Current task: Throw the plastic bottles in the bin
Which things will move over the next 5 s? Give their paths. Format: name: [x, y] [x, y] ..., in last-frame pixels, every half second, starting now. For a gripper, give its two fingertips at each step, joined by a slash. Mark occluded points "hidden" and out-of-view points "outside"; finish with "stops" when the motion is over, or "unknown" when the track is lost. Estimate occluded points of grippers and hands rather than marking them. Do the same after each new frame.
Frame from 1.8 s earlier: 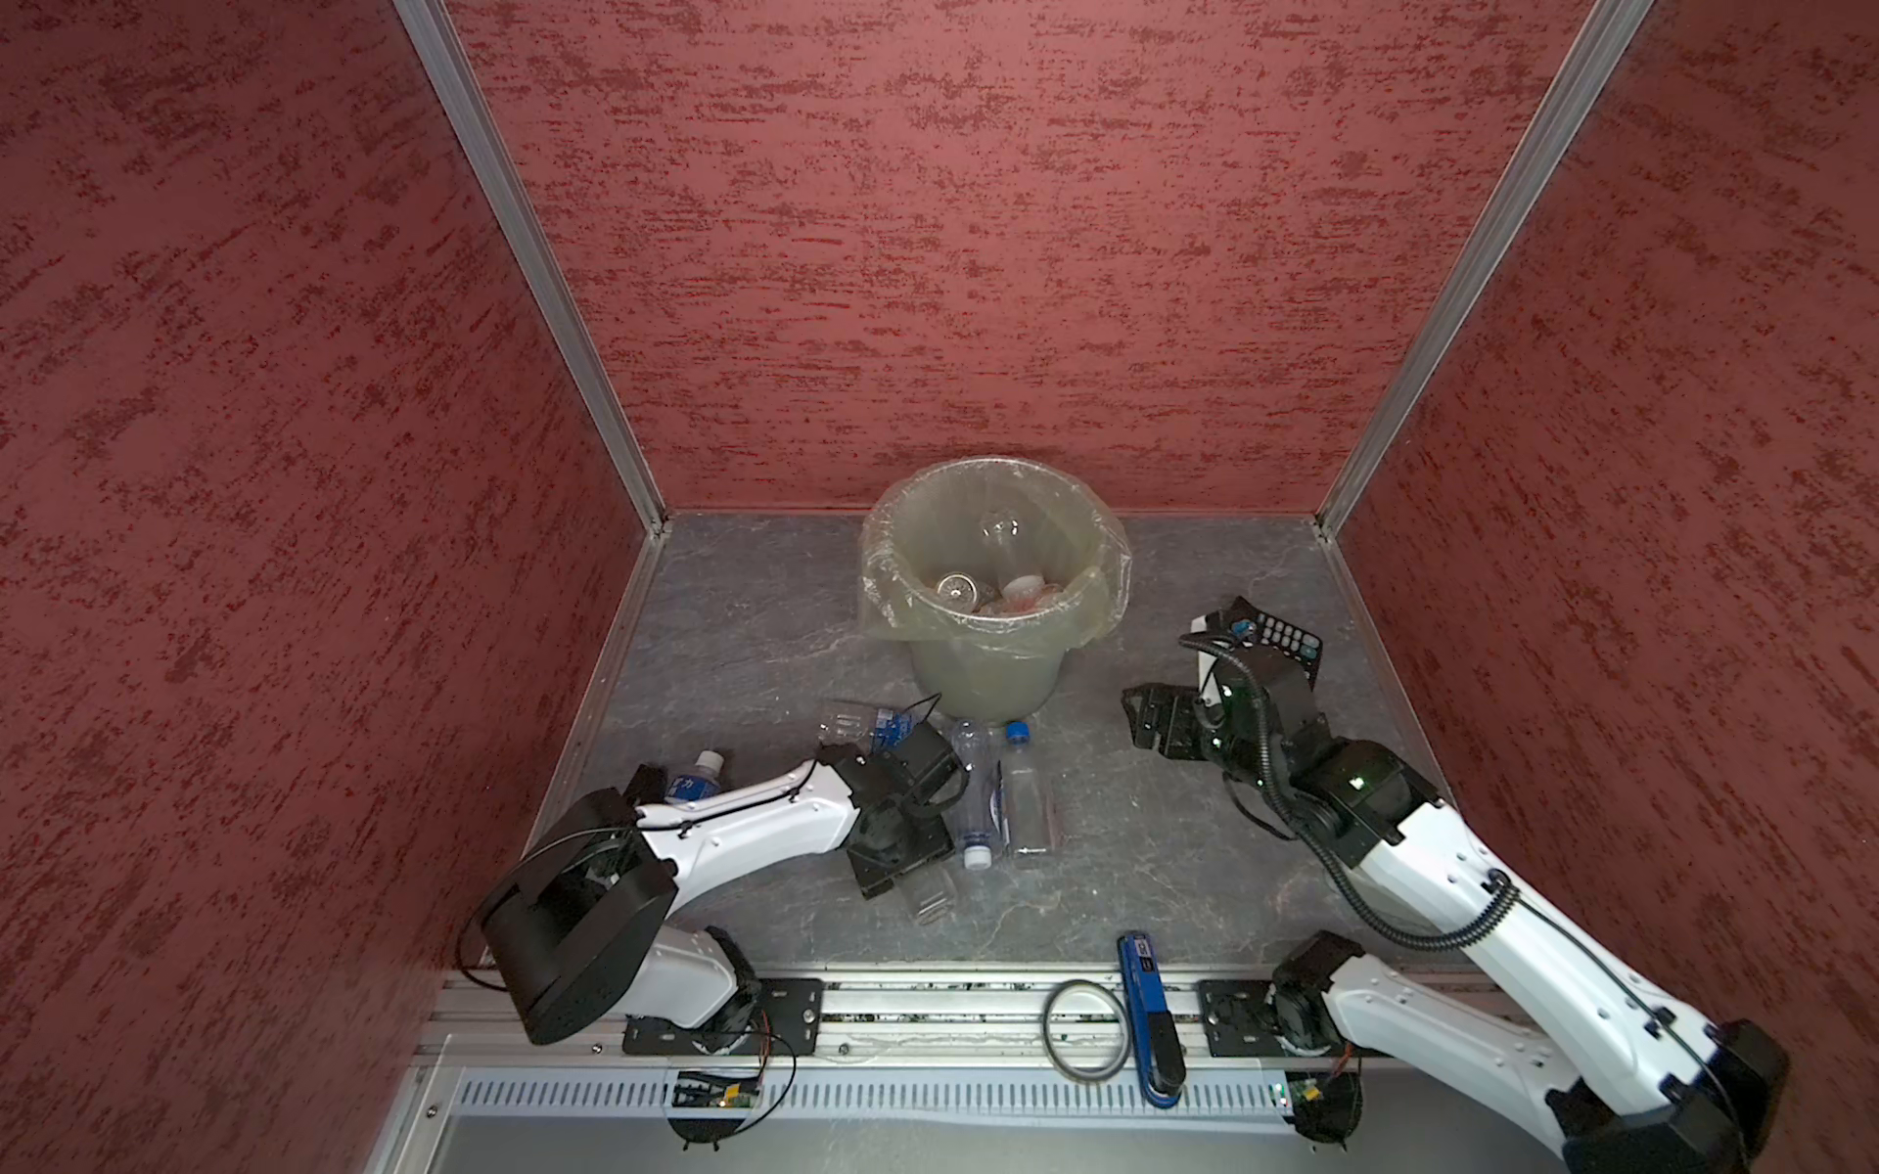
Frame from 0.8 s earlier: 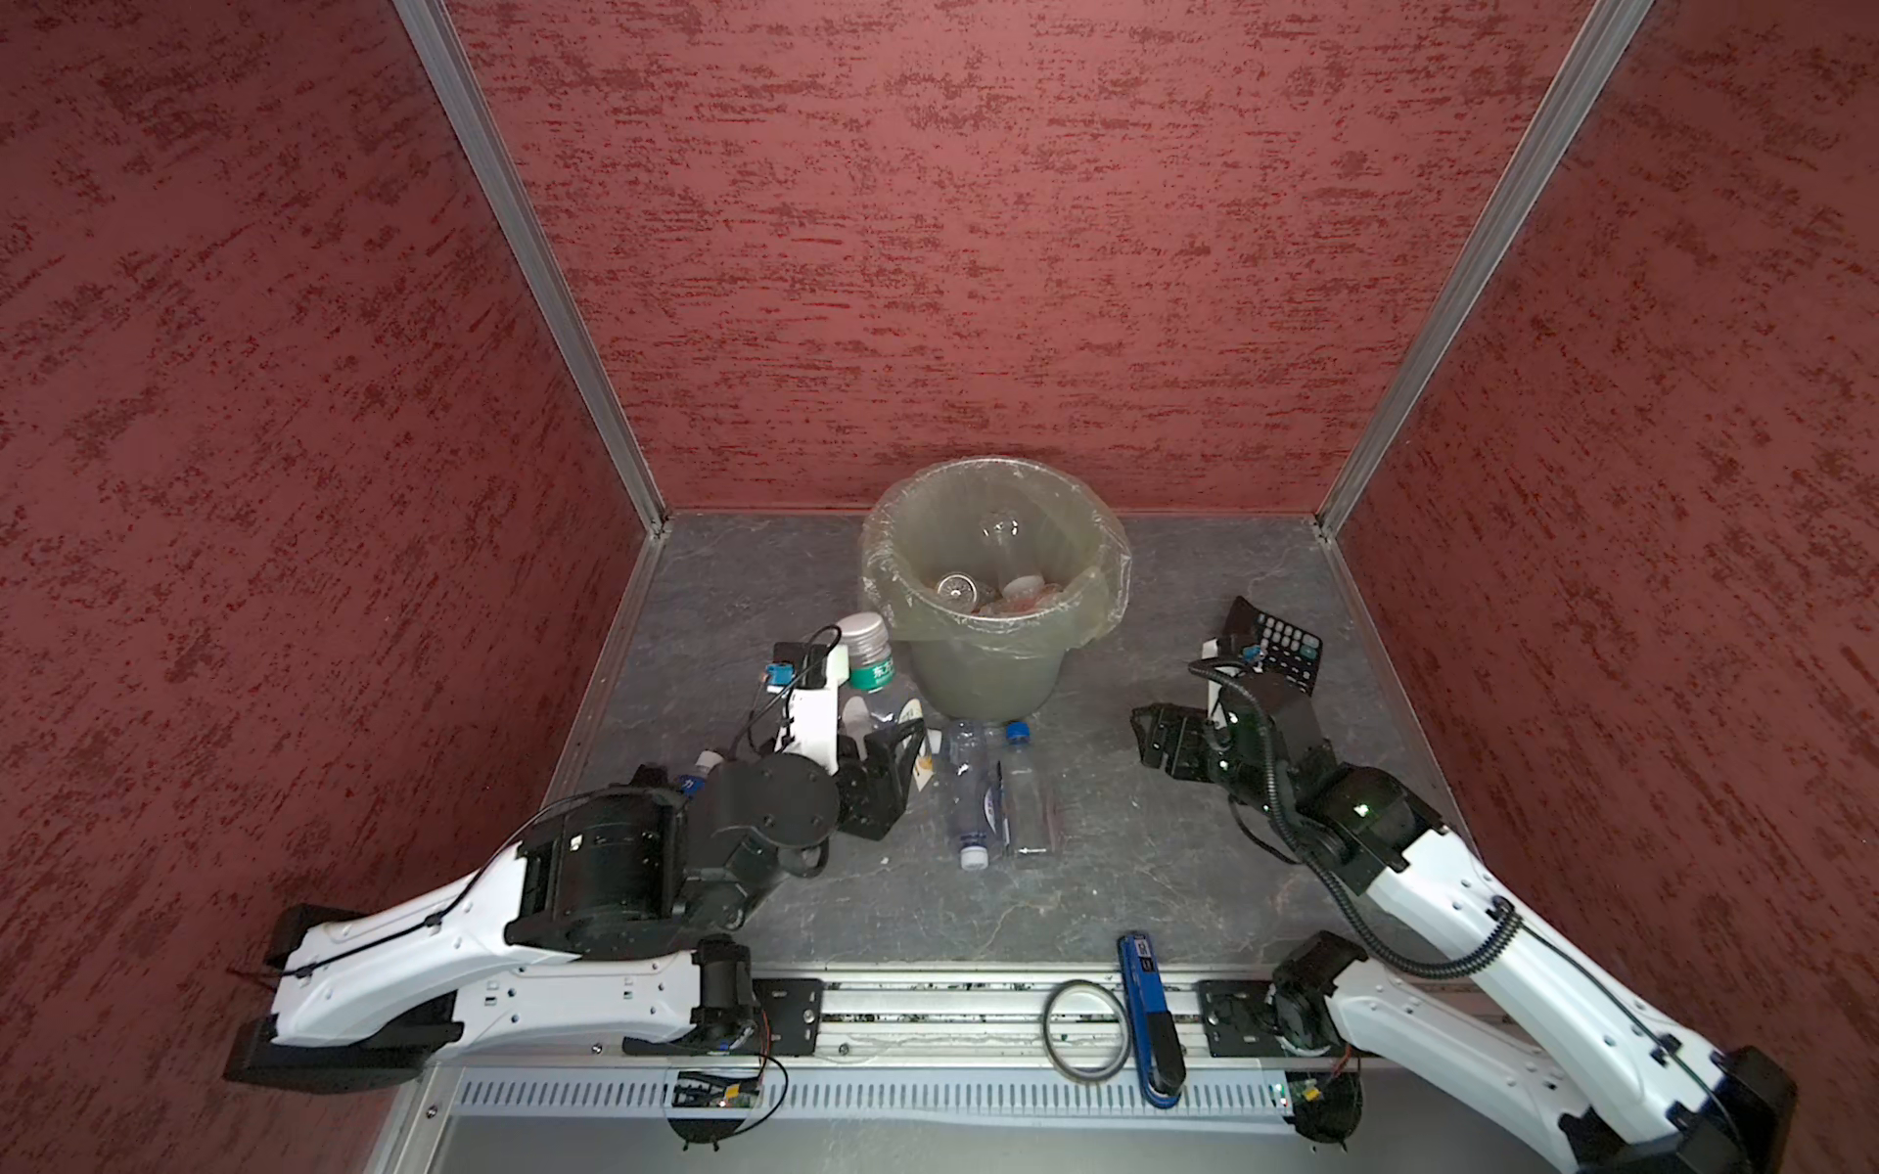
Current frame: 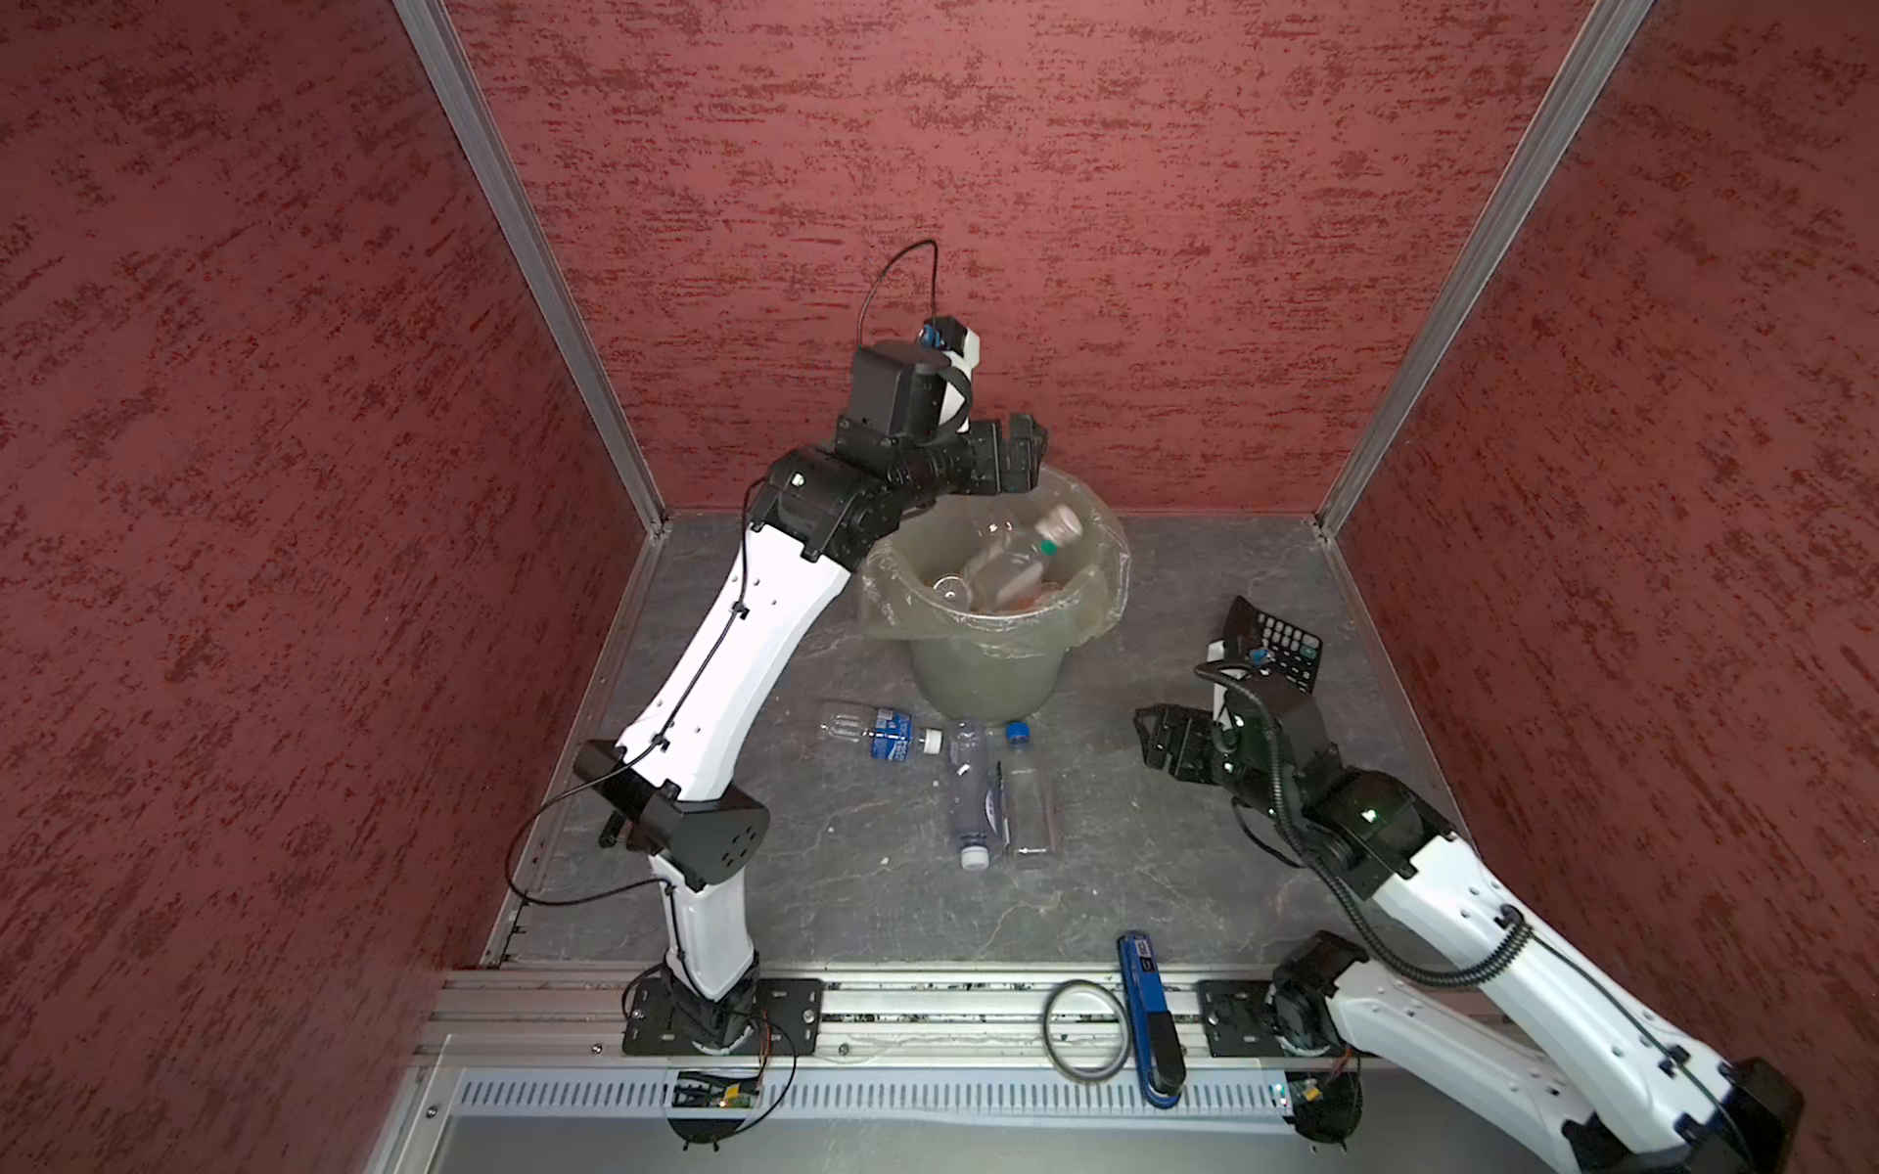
clear bottle with green band: [1022, 558] [997, 570] stops
clear bottle with blue cap: [1025, 790] [1025, 790] [1025, 790] [1026, 790] [1037, 791] [1051, 783] [1066, 770] [1139, 718] [1166, 623] [1112, 447] [982, 522]
robot's left gripper: [962, 436]/[1045, 436] [857, 488]/[947, 497] [762, 674]/[848, 664] [686, 767]/[764, 721] [653, 797]/[718, 735] [736, 789]/[790, 731] [767, 790]/[818, 732] [762, 779]/[818, 725] [784, 771]/[845, 730] stops
robot's right gripper: [1136, 715]/[1200, 725] [1113, 733]/[1177, 740] [1036, 789]/[1103, 779] [989, 782]/[1055, 769] [1016, 797]/[1070, 783] [1029, 787]/[1081, 775] [1048, 791]/[1086, 781] [1116, 737]/[1158, 729] [1194, 641]/[1236, 635] [1098, 477]/[1164, 469] [1013, 427]/[1104, 415]

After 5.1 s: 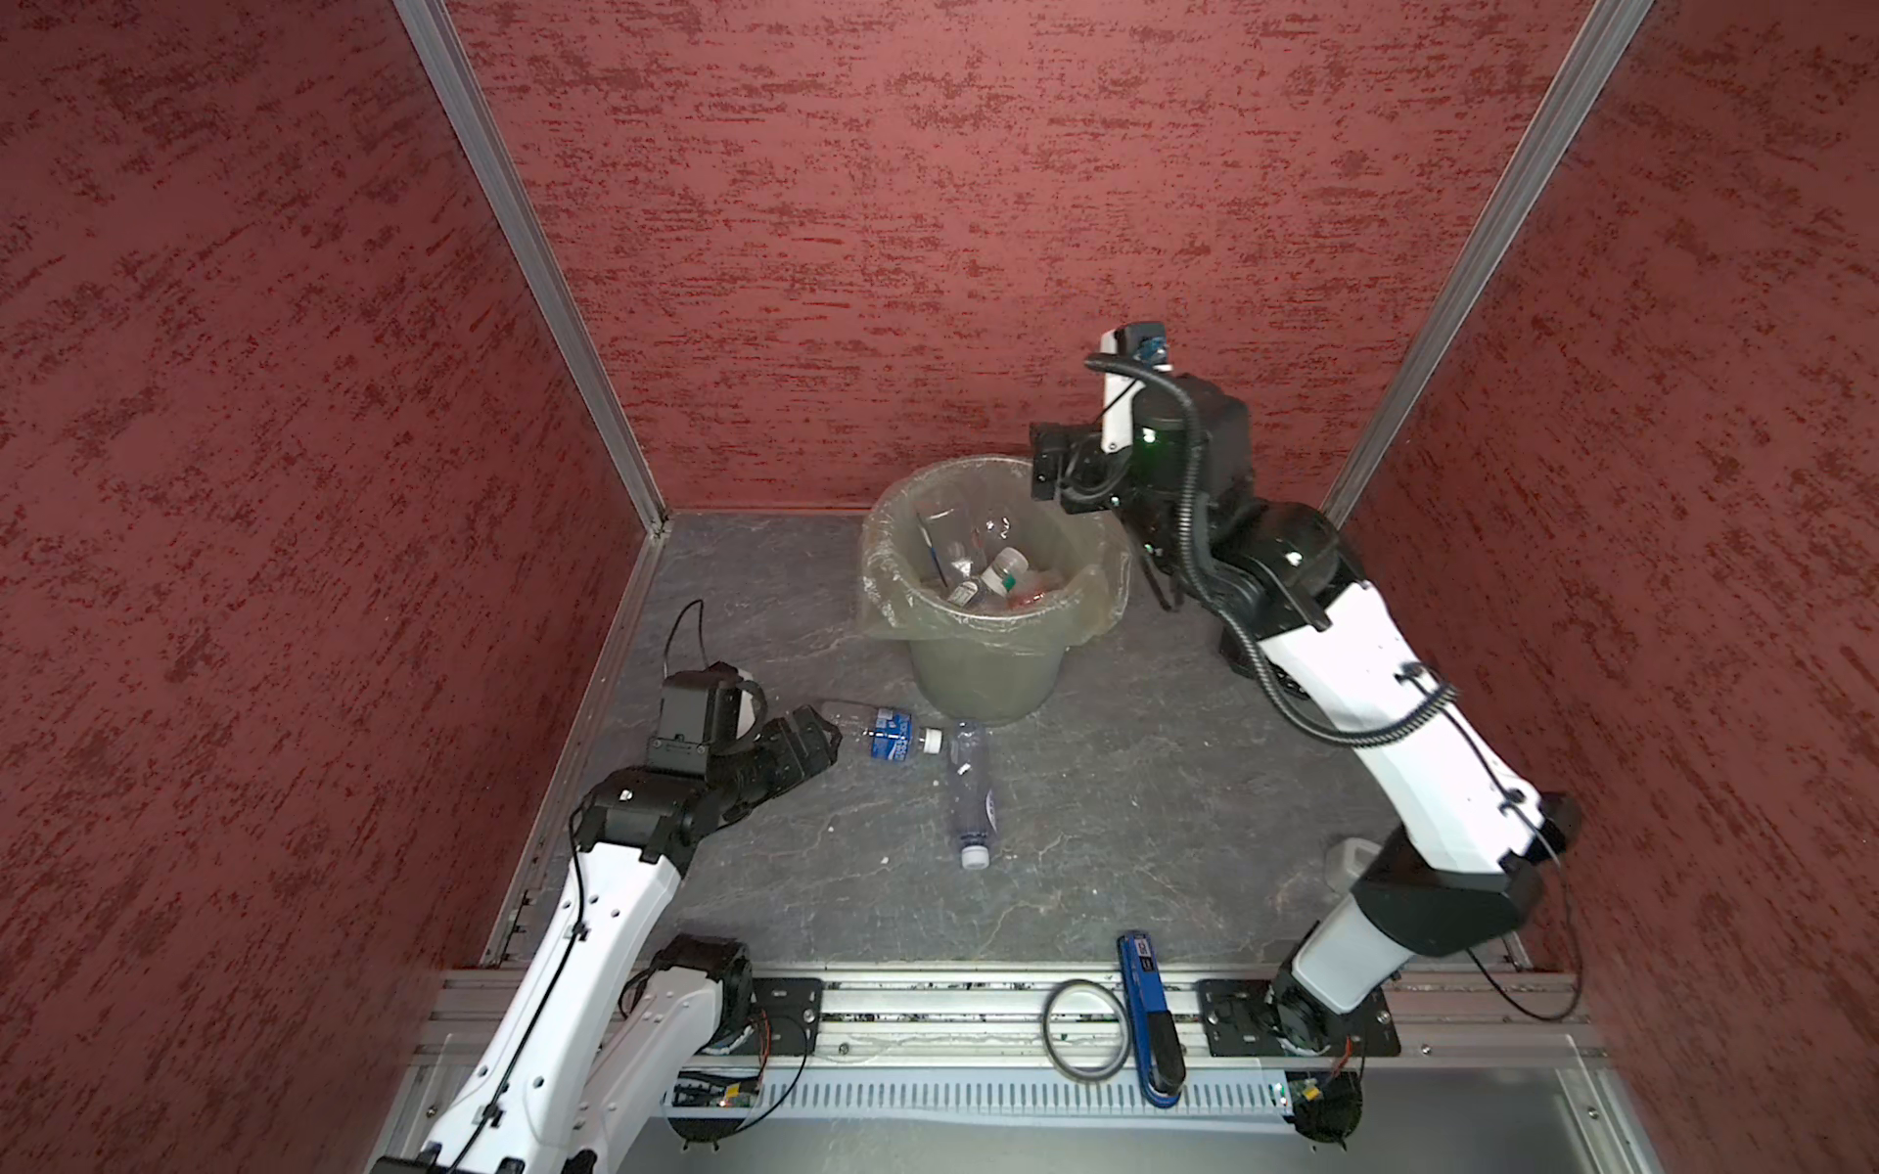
blue-label bottle with white cap: [875, 728] [875, 728] [875, 736] [875, 744] [871, 751] [870, 753] [871, 747] [860, 728] [846, 690] [804, 621] [884, 588]
robot's left gripper: [775, 773]/[839, 735] [820, 768]/[875, 719] [857, 750]/[898, 688] [856, 765]/[892, 701] [851, 764]/[884, 720] [846, 764]/[894, 724] [854, 769]/[890, 738] [861, 735]/[882, 716] [834, 697]/[861, 679] [788, 629]/[829, 624] [855, 554]/[902, 562]
robot's right gripper: [1042, 425]/[1138, 416] [1124, 559]/[1215, 551] [1152, 608]/[1242, 603] [1161, 626]/[1250, 623] [1160, 624]/[1246, 624] [1155, 624]/[1240, 624] [1159, 623]/[1240, 625] [1157, 624]/[1238, 625] [1157, 628]/[1237, 630] [1158, 680]/[1236, 683] [1156, 710]/[1231, 714]

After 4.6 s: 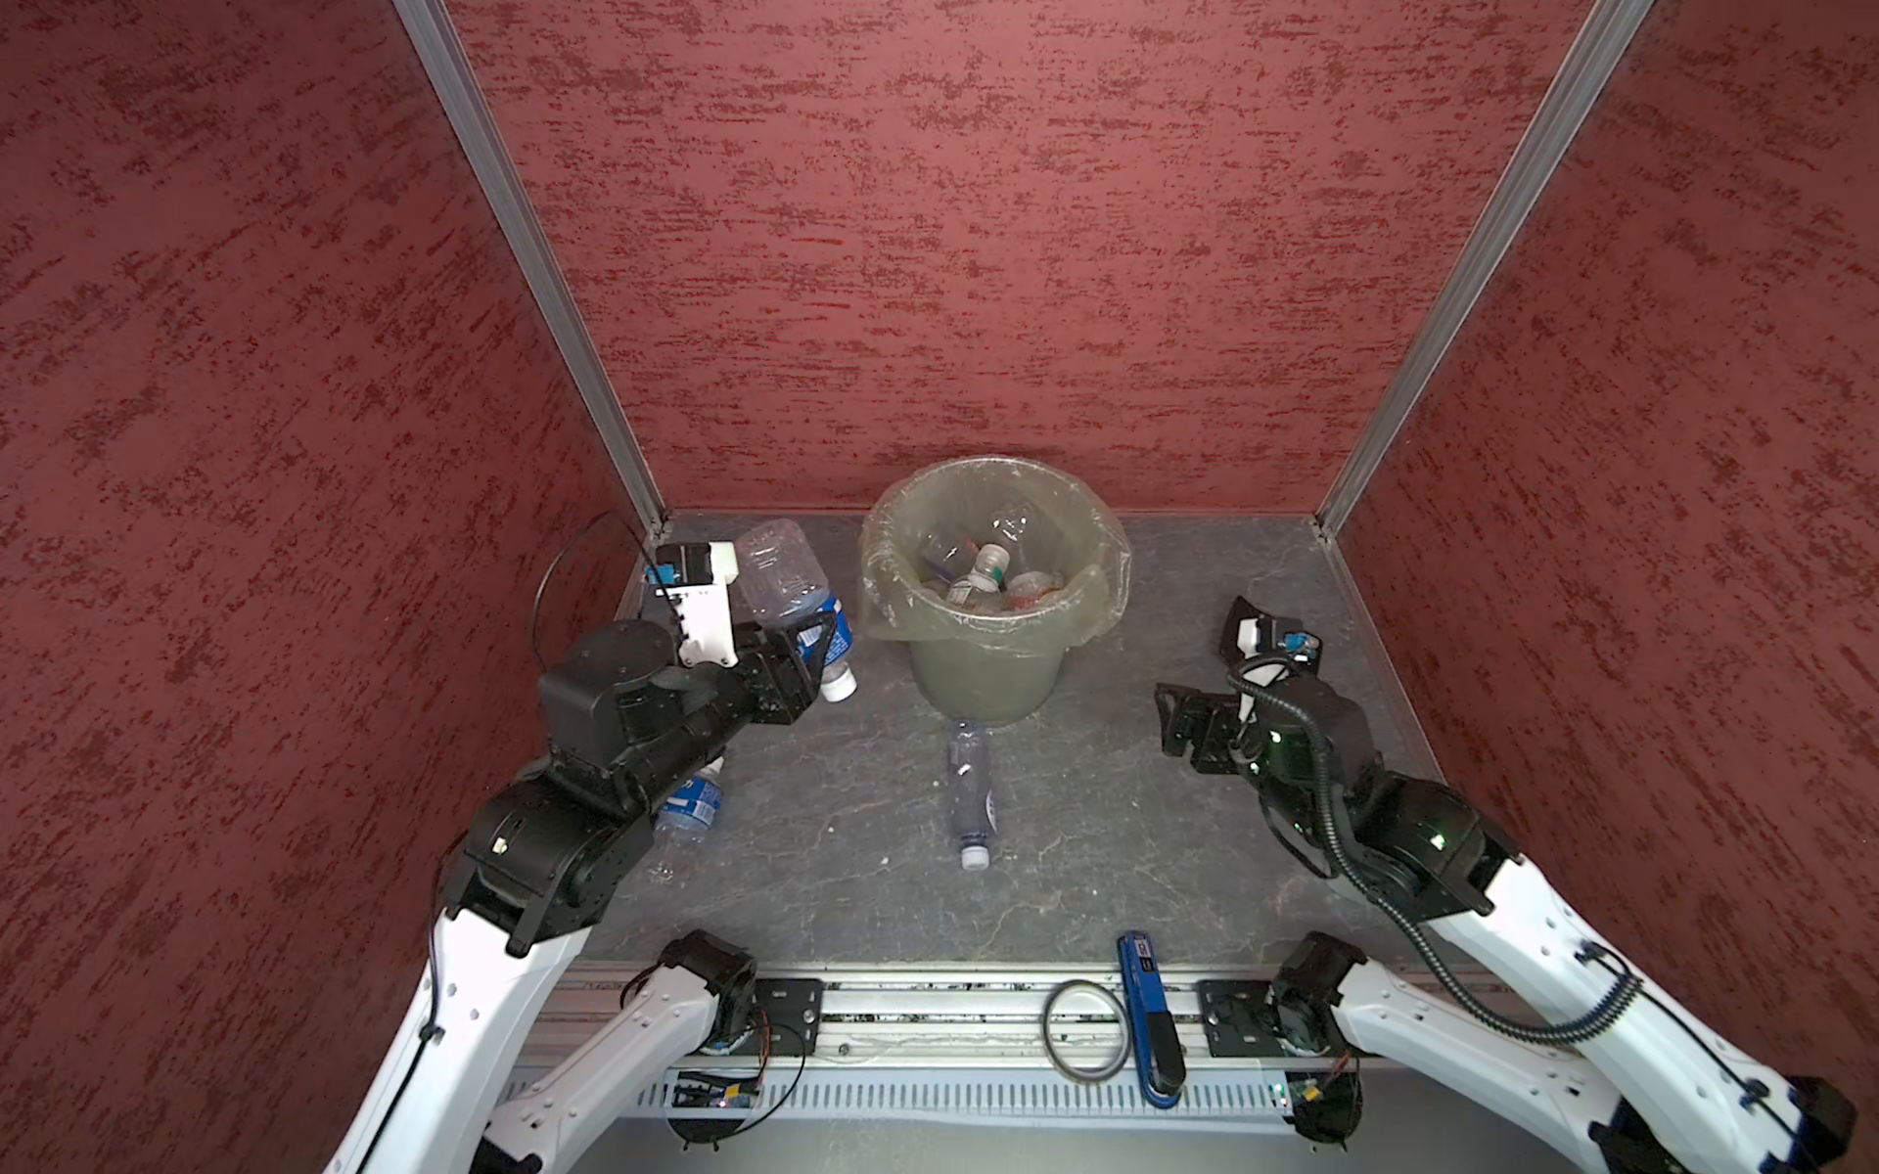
blue-label bottle with white cap: [796, 608] [906, 583] [1016, 558] stops
slim clear bottle with white cap: [972, 792] [972, 792] [972, 792] [972, 792] [972, 792] [972, 792] [996, 796] [1037, 778] [1097, 711] [1142, 592] [1083, 554]
robot's left gripper: [792, 618]/[835, 616] [873, 531]/[921, 538] [927, 431]/[1008, 435] [813, 520]/[900, 524] [697, 703]/[779, 669] [674, 761]/[750, 717] [665, 783]/[739, 738] [688, 791]/[756, 741] [696, 782]/[763, 731] [738, 751]/[801, 705] [747, 754]/[812, 712]
robot's right gripper: [1158, 689]/[1236, 693] [1155, 710]/[1230, 714] [1158, 714]/[1233, 718] [1086, 735]/[1158, 731] [971, 774]/[1040, 756] [937, 797]/[1001, 780] [956, 789]/[994, 777] [1004, 768]/[1040, 756] [1060, 700]/[1102, 686] [1169, 605]/[1214, 595] [1013, 411]/[1102, 412]

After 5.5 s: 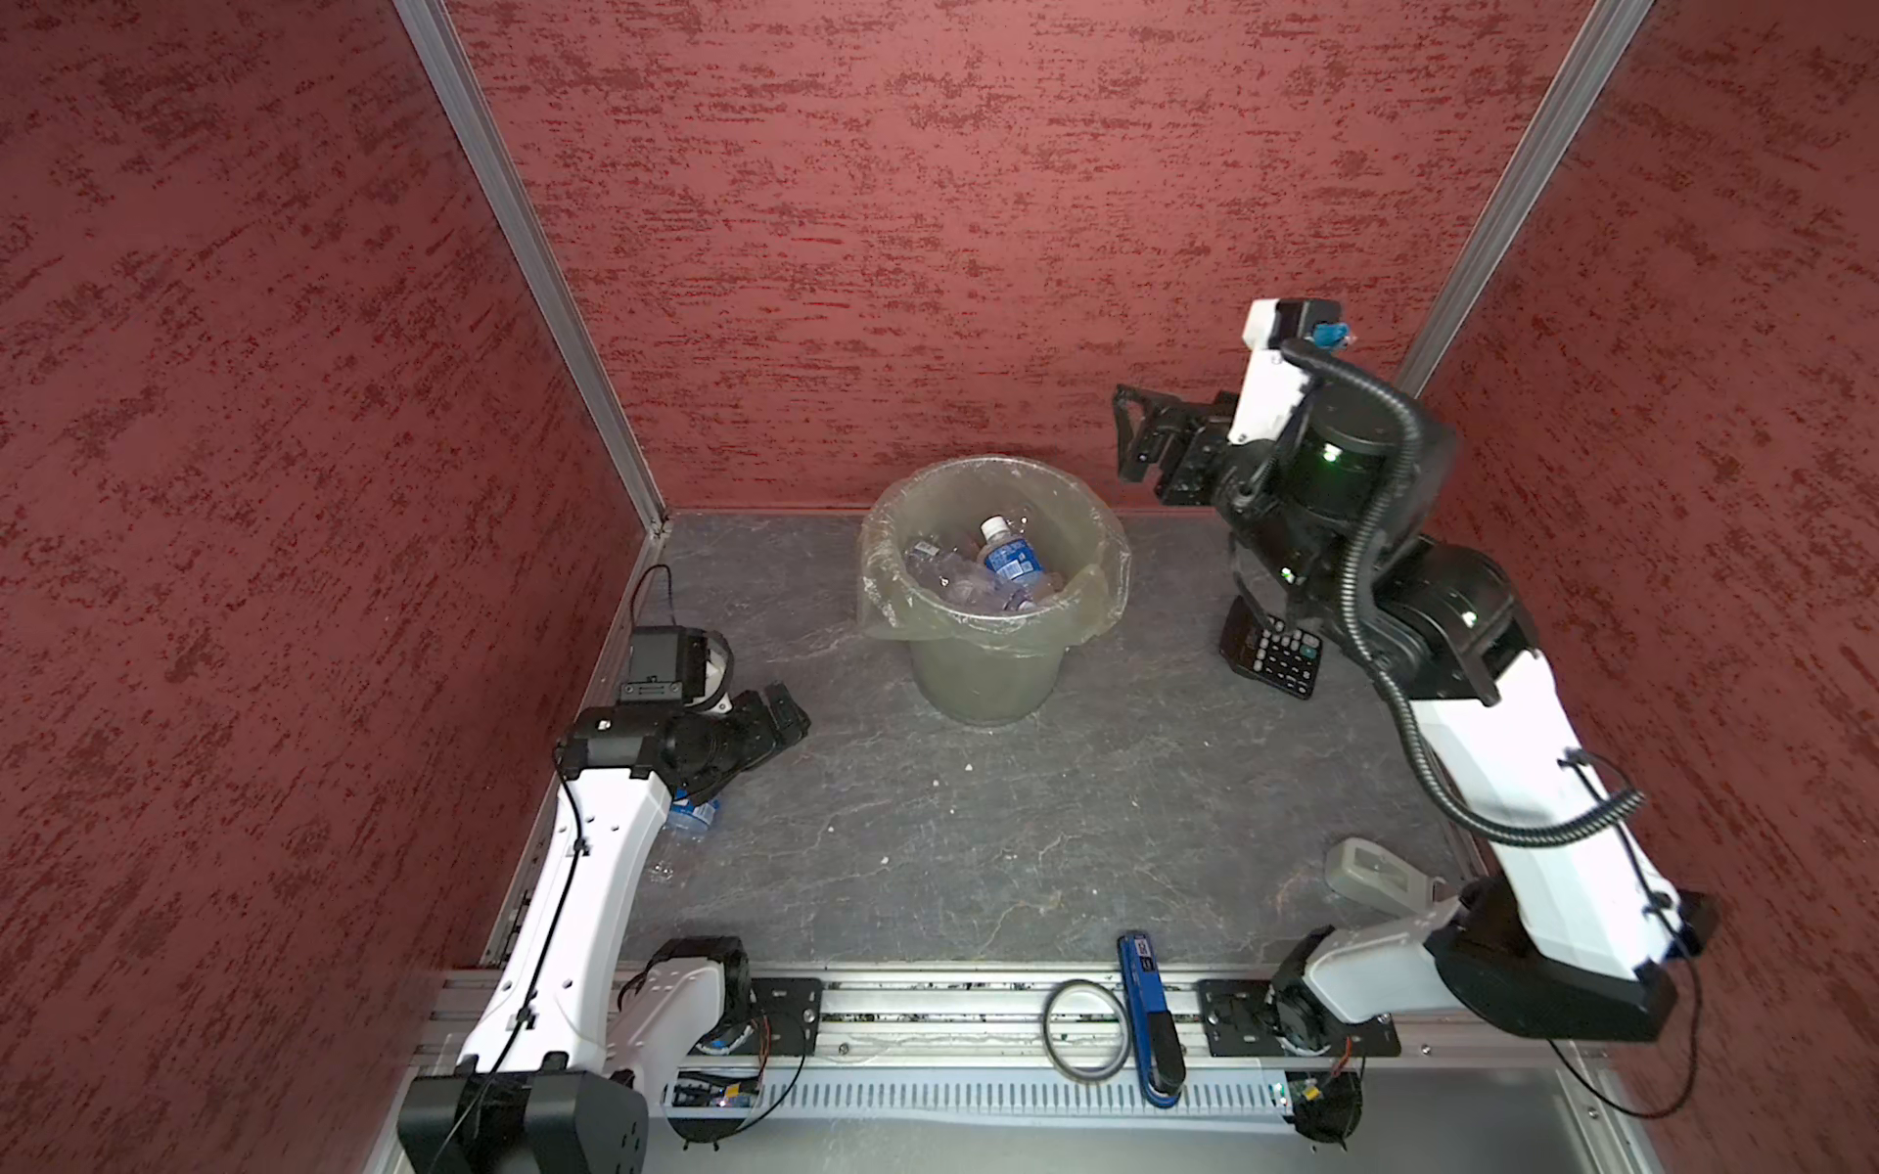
blue-label bottle with white cap: [684, 813] [684, 813] [685, 813] [690, 816] [719, 816] [776, 796] [830, 765] [843, 763] stops
robot's left gripper: [739, 764]/[807, 721] [693, 737]/[771, 702] [650, 770]/[732, 742] [667, 798]/[741, 778] [695, 811]/[750, 800] [752, 790]/[790, 782] [808, 743]/[863, 721] [802, 761]/[872, 736] [813, 746]/[888, 739] [795, 749]/[873, 739] [821, 750]/[882, 739]
robot's right gripper: [1119, 393]/[1214, 399] [1107, 581]/[1190, 576] [1111, 594]/[1192, 586] [1134, 581]/[1214, 578] [1147, 579]/[1226, 576] [1136, 581]/[1215, 578] [1113, 591]/[1189, 586] [1109, 604]/[1182, 599] [1116, 624]/[1188, 621] stops

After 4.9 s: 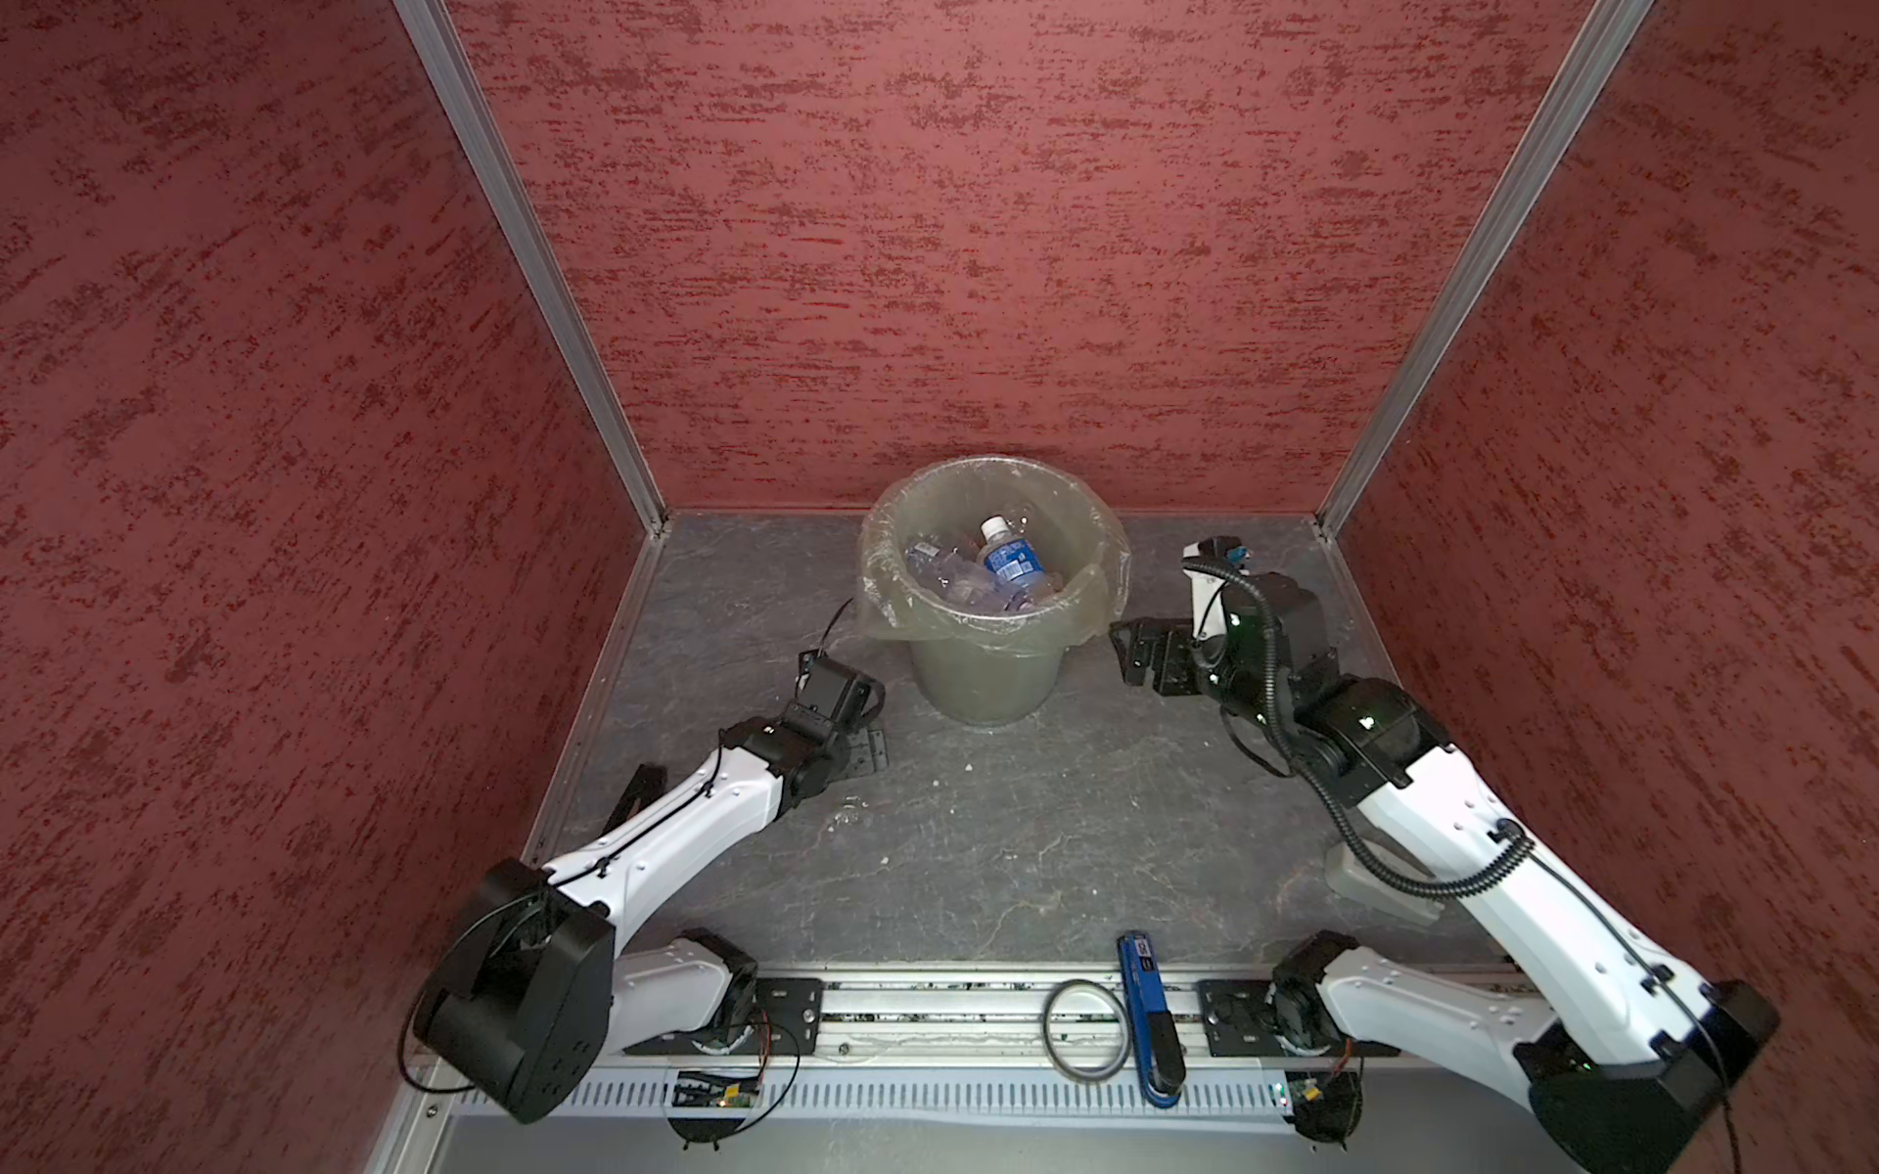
blue-label bottle with white cap: [846, 769] [850, 764] [839, 752] [823, 739] [804, 689] [861, 551] [965, 462] [957, 517] stops
robot's left gripper: [811, 751]/[873, 740] [825, 770]/[885, 757] [830, 777]/[879, 765] [822, 760]/[856, 753] [795, 736]/[833, 733] [862, 559]/[906, 565] [933, 451]/[1016, 456] [863, 471]/[957, 481] [761, 613]/[842, 598] [749, 636]/[825, 622] [734, 635]/[808, 628]
robot's right gripper: [1113, 628]/[1188, 628] [1116, 635]/[1190, 635] [1119, 635]/[1192, 636] [1123, 655]/[1197, 655] [1123, 698]/[1197, 696] [1136, 694]/[1211, 694] [1152, 699]/[1229, 700] [1149, 700]/[1226, 702] [1161, 673]/[1243, 678] [1219, 617]/[1300, 635] [1214, 599]/[1294, 614]

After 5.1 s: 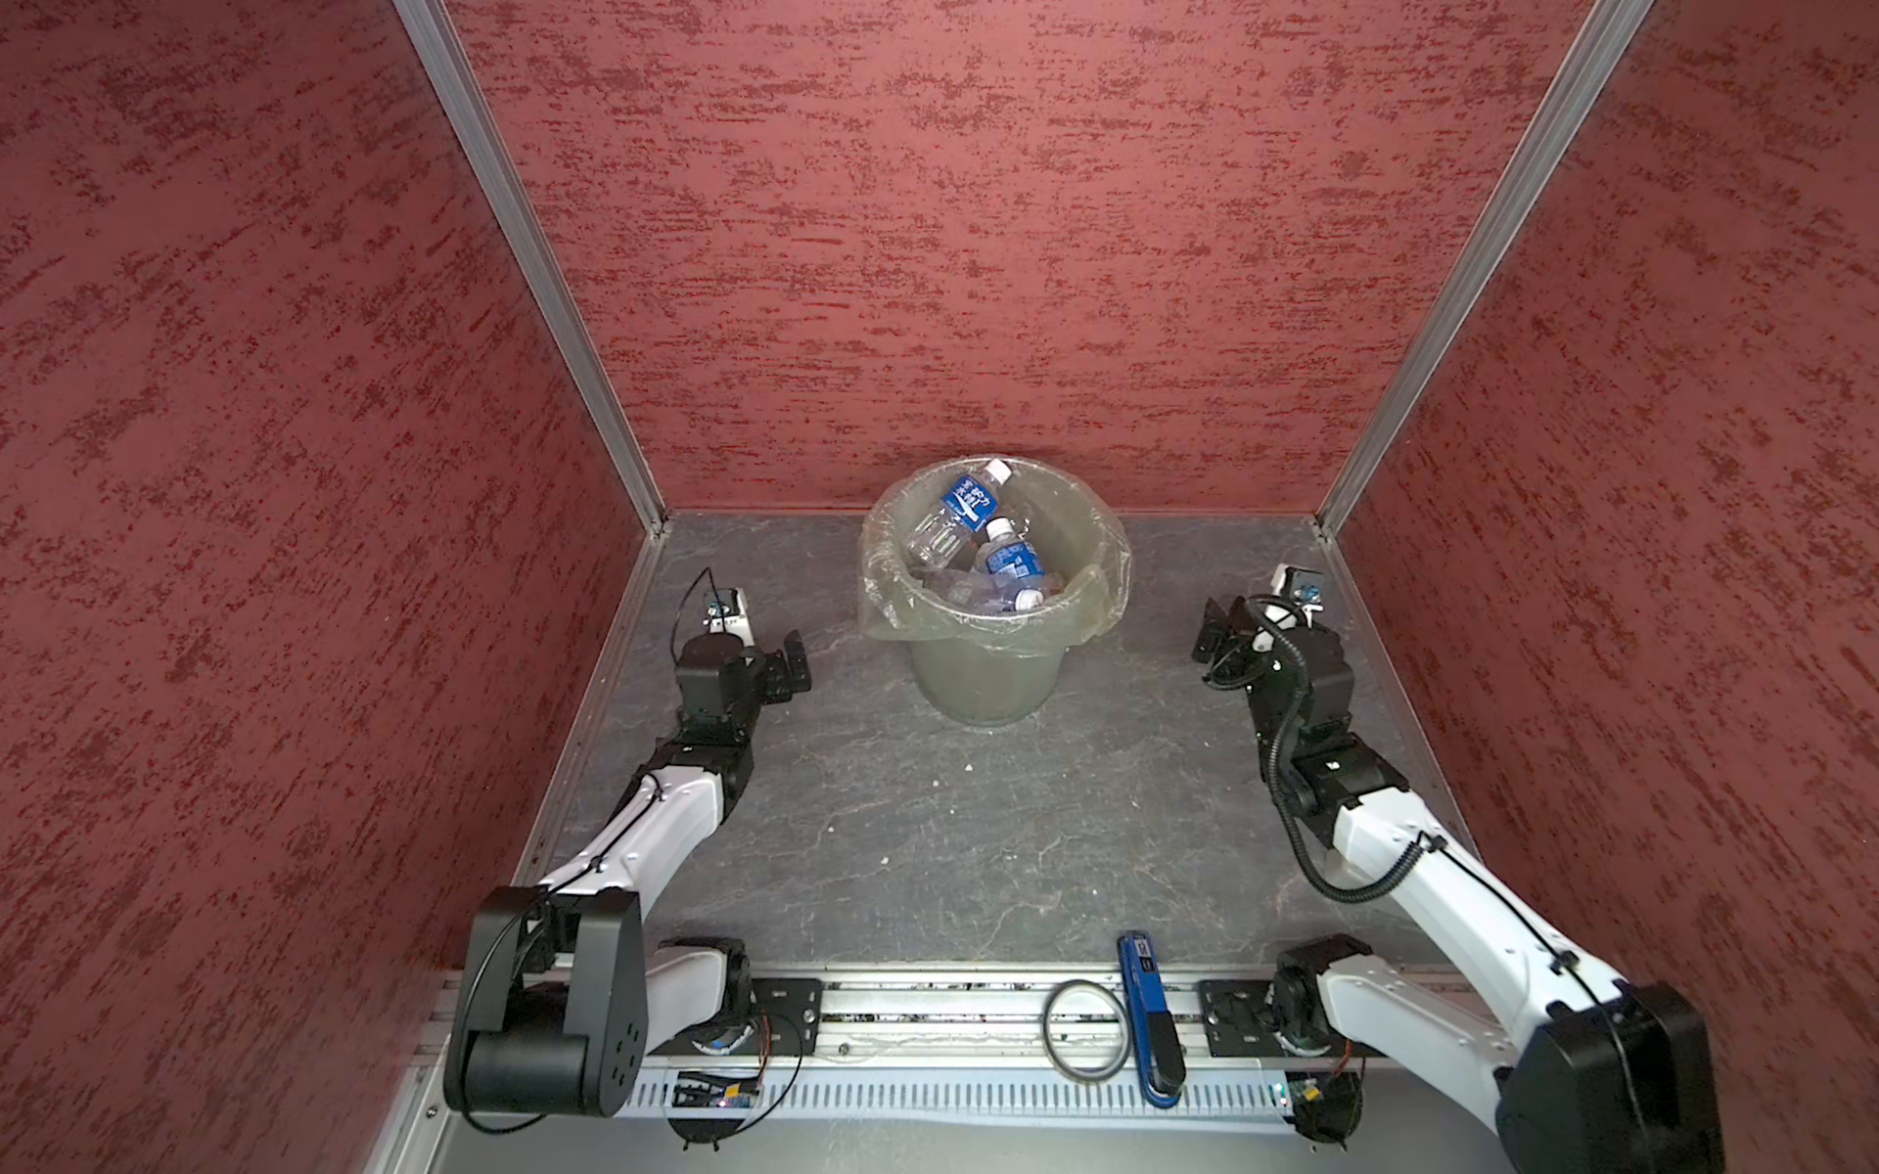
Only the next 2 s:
robot's right gripper: [1211, 602]/[1292, 615] [1219, 610]/[1300, 622] [1239, 609]/[1320, 624] [1221, 637]/[1296, 645] [1223, 645]/[1295, 654]

